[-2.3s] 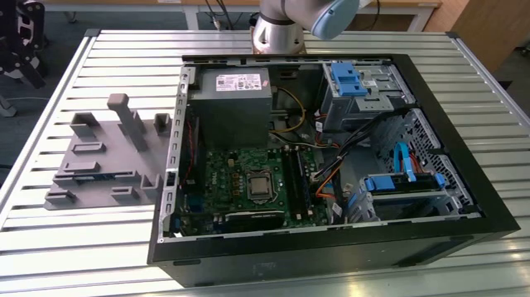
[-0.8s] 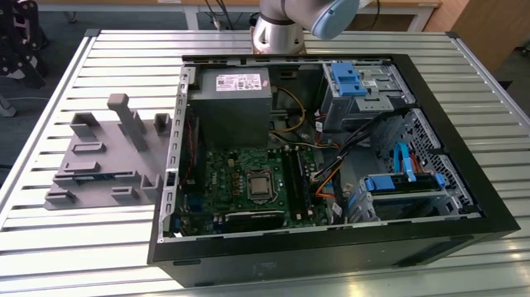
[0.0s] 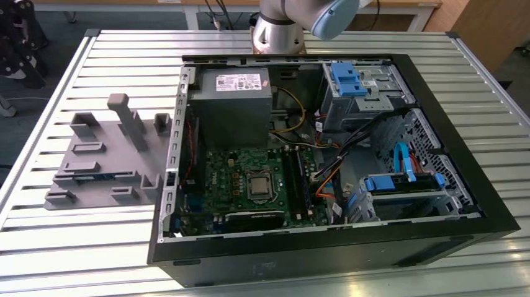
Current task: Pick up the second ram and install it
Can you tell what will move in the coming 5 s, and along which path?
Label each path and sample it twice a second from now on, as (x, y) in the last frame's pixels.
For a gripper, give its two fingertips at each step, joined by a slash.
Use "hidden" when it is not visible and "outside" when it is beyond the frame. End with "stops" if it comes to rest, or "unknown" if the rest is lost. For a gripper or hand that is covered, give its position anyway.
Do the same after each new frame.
gripper: (43, 91)/(42, 92) (43, 92)/(42, 92) (43, 92)/(43, 92) (43, 92)/(43, 93) (44, 91)/(42, 94) (46, 87)/(40, 100) (49, 89)/(41, 105) (51, 93)/(42, 109) stops

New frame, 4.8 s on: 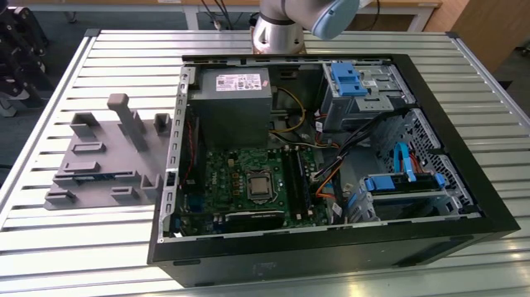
gripper: (52, 95)/(43, 111) (53, 97)/(45, 114) (55, 100)/(47, 116) (57, 102)/(48, 118) (58, 104)/(50, 120) (59, 106)/(51, 122) (60, 109)/(52, 125) (61, 111)/(53, 127) (62, 112)/(54, 128) stops

